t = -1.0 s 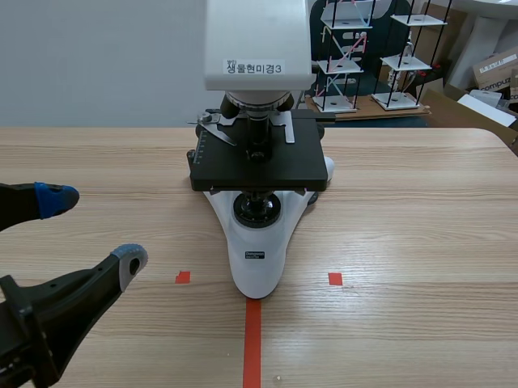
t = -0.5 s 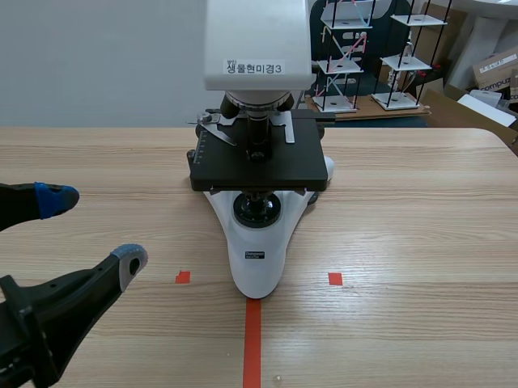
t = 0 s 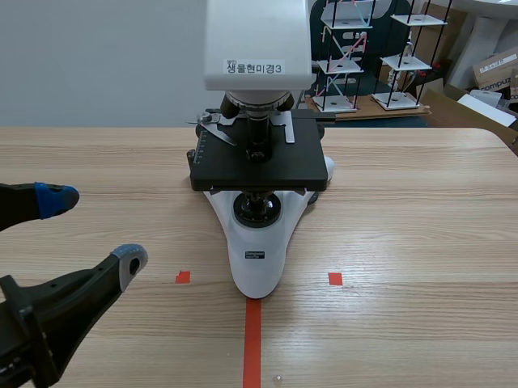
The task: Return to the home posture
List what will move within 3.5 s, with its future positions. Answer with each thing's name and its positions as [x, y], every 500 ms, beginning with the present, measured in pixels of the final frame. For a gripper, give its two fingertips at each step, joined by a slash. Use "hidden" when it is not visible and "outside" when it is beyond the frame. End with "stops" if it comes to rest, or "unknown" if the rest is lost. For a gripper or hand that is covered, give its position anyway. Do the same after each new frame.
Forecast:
robot's right gripper: outside [420, 21]/outside [441, 149]/outside [434, 236]/[516, 192] [424, 239]/[509, 190] stops

